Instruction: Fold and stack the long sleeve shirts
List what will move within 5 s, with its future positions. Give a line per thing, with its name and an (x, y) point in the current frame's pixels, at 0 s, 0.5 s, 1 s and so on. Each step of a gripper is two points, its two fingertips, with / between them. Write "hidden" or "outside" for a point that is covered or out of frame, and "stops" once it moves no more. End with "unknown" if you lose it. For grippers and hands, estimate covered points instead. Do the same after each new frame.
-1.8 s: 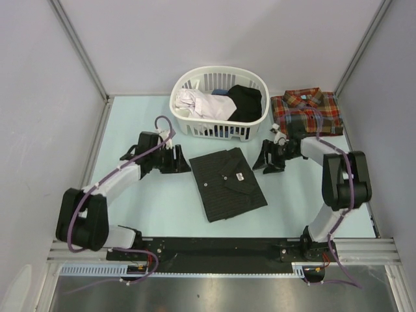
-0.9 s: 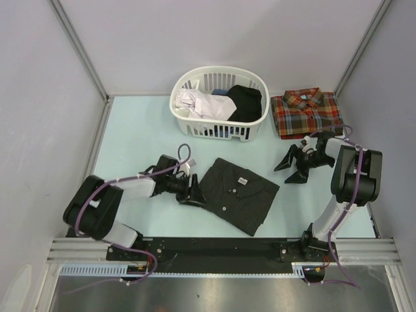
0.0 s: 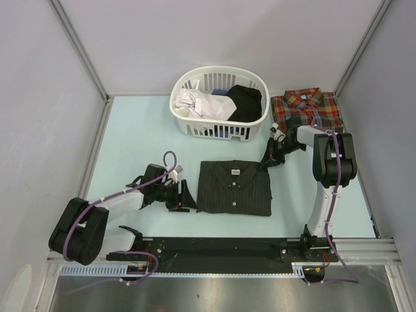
robot's left gripper: (189, 209)/(198, 207) (195, 179)/(202, 180) (198, 177)/(204, 177) (200, 174)/(205, 174) (203, 173)/(203, 173) (197, 167)/(197, 167) (217, 153)/(224, 175) (261, 189)/(258, 208) (268, 201)/(265, 210) (267, 197)/(267, 198) (269, 196)/(269, 197)
robot's right gripper: (260, 167)/(260, 167) (267, 164)/(274, 166) (262, 176)/(266, 178) (266, 175)/(271, 176) (268, 174)/(268, 174) (267, 168)/(267, 168) (278, 162)/(292, 165) (285, 169)/(294, 183) (285, 172)/(293, 188) (272, 175)/(280, 191) (261, 173)/(267, 188)

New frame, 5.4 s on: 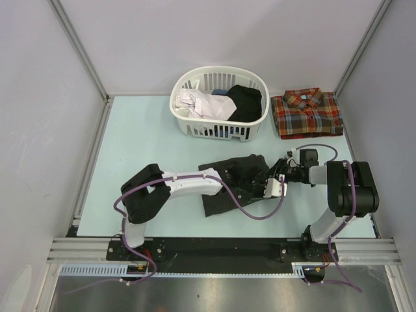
dark pinstriped shirt: (235, 184) (257, 172) (275, 158) (287, 139) (290, 125) (289, 108) (295, 95) (302, 97) (309, 105) (312, 109) (313, 109)
robot's left gripper: (269, 196)/(269, 199) (241, 158)/(244, 177) (221, 137)/(227, 153) (214, 148)/(221, 165) (208, 154)/(215, 171) (205, 156)/(212, 173) (202, 158)/(210, 177) (201, 158)/(209, 177) (200, 161)/(208, 179) (184, 158)/(196, 173) (161, 133)/(177, 143)
robot's right gripper: (258, 178)/(260, 182) (285, 160)/(285, 160) (297, 147)/(297, 147) (299, 133)/(299, 133) (299, 119)/(299, 119) (294, 98)/(294, 98) (303, 84)/(303, 84) (312, 95)/(312, 95) (327, 97)/(327, 97) (337, 92)/(357, 89) (316, 76)/(339, 70)

